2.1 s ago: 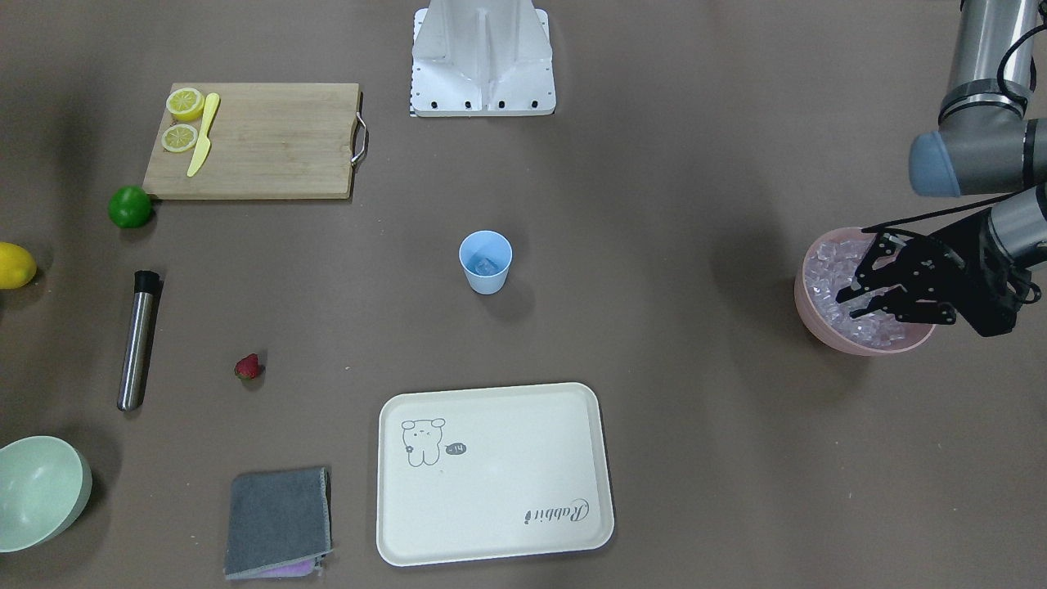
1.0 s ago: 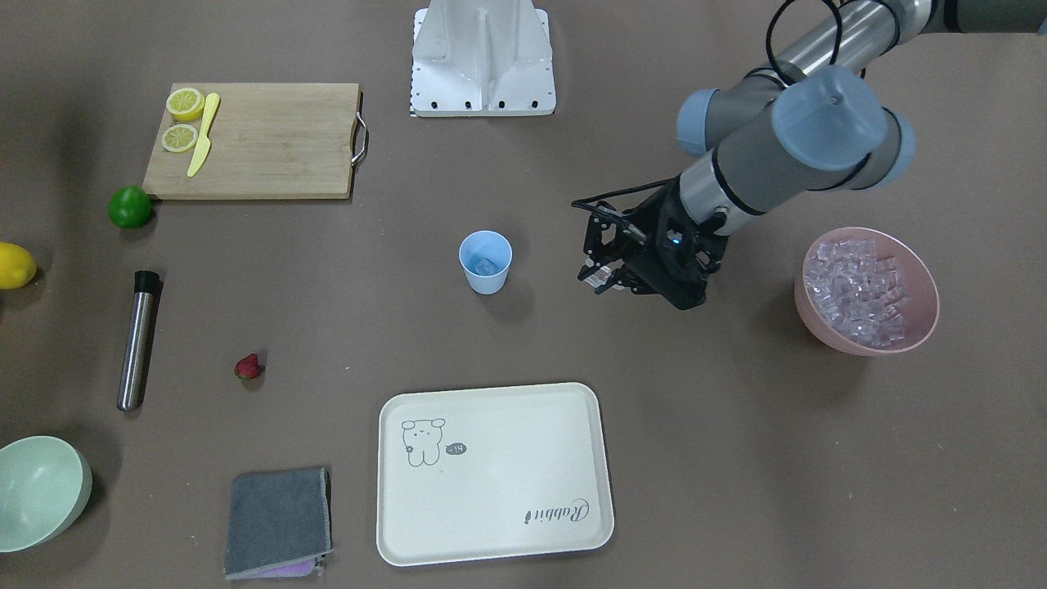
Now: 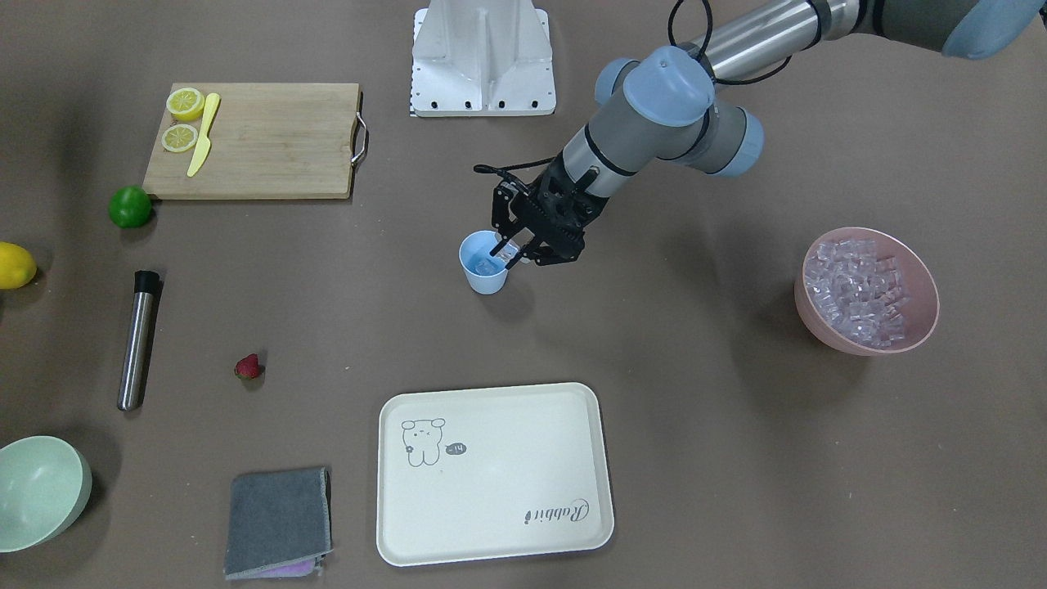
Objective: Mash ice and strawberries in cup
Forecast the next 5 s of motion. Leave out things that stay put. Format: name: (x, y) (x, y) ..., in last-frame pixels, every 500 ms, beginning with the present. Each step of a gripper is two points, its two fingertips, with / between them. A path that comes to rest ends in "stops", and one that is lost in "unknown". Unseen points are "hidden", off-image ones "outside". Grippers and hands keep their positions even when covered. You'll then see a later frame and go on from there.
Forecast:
robot's left gripper: (500, 261)/(489, 251) (495, 252)/(484, 243) (487, 248)/(476, 238) (488, 254)/(477, 244) (490, 260)/(470, 243) (518, 273)/(471, 233) (633, 324)/(582, 283) (785, 376)/(722, 338) (991, 384)/(913, 352) outside outside
robot's right gripper: outside outside outside outside outside outside outside outside outside outside (45, 248)/outside

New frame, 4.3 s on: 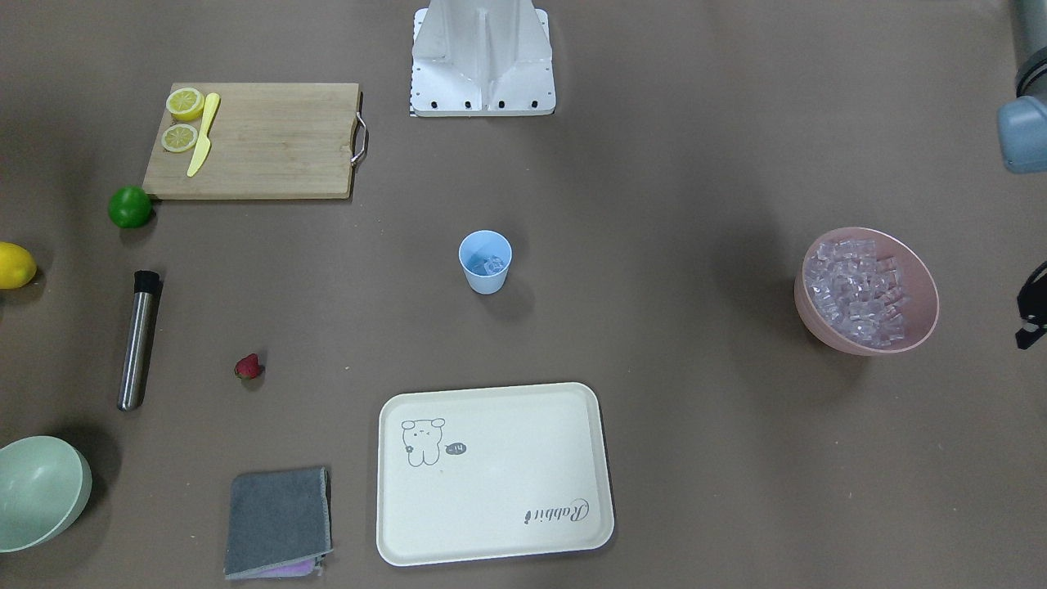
robot's left gripper: outside/(1021, 343) outside outside outside outside outside outside outside outside stops
robot's right gripper: outside outside (128, 269)/(43, 284) (216, 301)/(137, 308) (278, 341)/(211, 342) (291, 352)/(228, 348) (286, 362)/(224, 355) (276, 372)/(216, 364) (272, 374)/(222, 368) (275, 370)/(238, 366) (260, 377)/(239, 375)

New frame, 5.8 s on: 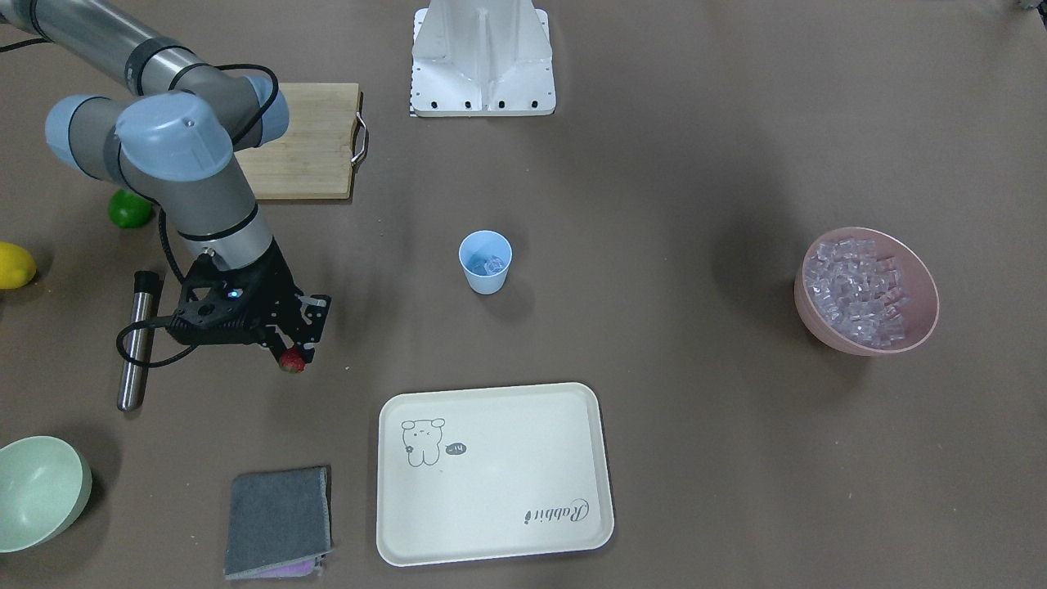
red strawberry: (291, 360) (352, 324) (413, 288) (462, 258) (473, 247) (480, 244) (478, 260) stops
robot's right gripper: (305, 363)/(283, 363) (383, 311)/(360, 315) (442, 278)/(420, 284) (483, 249)/(463, 257) (490, 241)/(471, 248) (493, 235)/(474, 242) (499, 228)/(458, 246) (475, 243)/(414, 267) (339, 294)/(269, 309) (213, 334)/(139, 340) (146, 367)/(71, 371)

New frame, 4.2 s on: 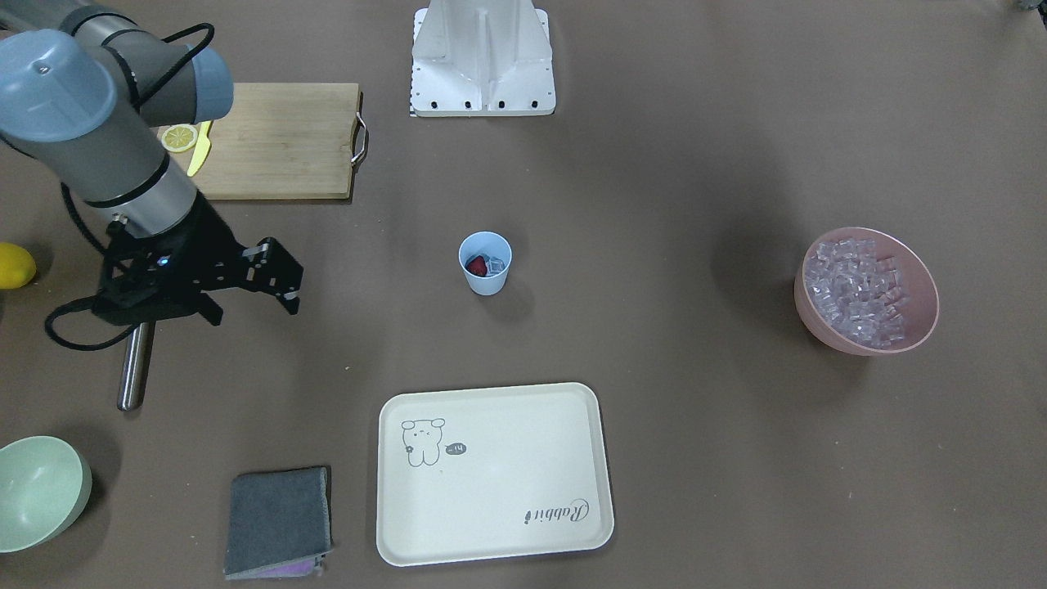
robot's right gripper: (295, 308)/(224, 320) (187, 347)/(112, 352) (136, 371)/(61, 375) (131, 373)/(58, 379) (151, 367)/(81, 374) (153, 375)/(87, 383) (150, 382)/(96, 389) (149, 384)/(103, 390) (143, 385)/(121, 388) (135, 389)/(114, 392) (119, 391)/(96, 396)

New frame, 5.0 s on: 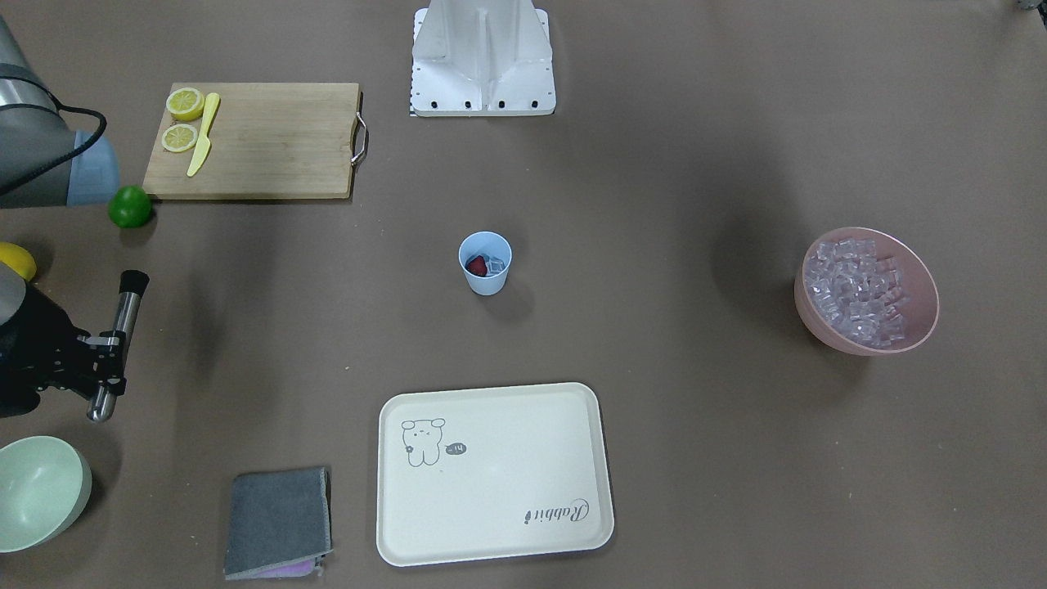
steel muddler with black tip: (118, 345) (209, 313) (299, 281) (390, 249) (429, 235) (466, 223) (485, 222) (483, 234) stops
robot's right gripper: (119, 392)/(95, 396) (196, 336)/(170, 343) (276, 280)/(248, 293) (393, 251)/(368, 266) (472, 218)/(448, 232) (495, 204)/(472, 216) (497, 208)/(474, 218) (492, 227)/(469, 236) (494, 238)/(472, 246) stops

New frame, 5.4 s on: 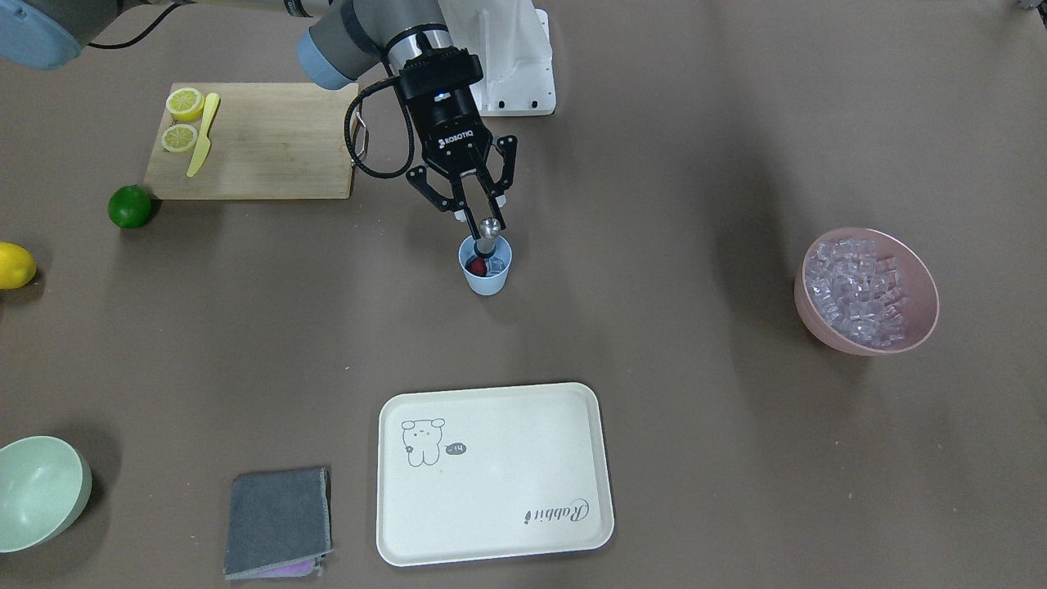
steel muddler with black tip: (487, 239) (483, 232) (484, 235) (485, 241) (485, 244) (482, 246) (479, 248) (432, 268) (331, 301) (229, 335) (156, 337)
robot's right gripper: (503, 232)/(482, 240) (500, 219)/(478, 228) (499, 228)/(477, 236) (501, 236)/(480, 244) (504, 237)/(483, 245) (504, 237)/(484, 245) (504, 237)/(483, 246) (461, 267)/(438, 279) (344, 323)/(320, 334) (225, 382)/(203, 390) (146, 378)/(127, 382)

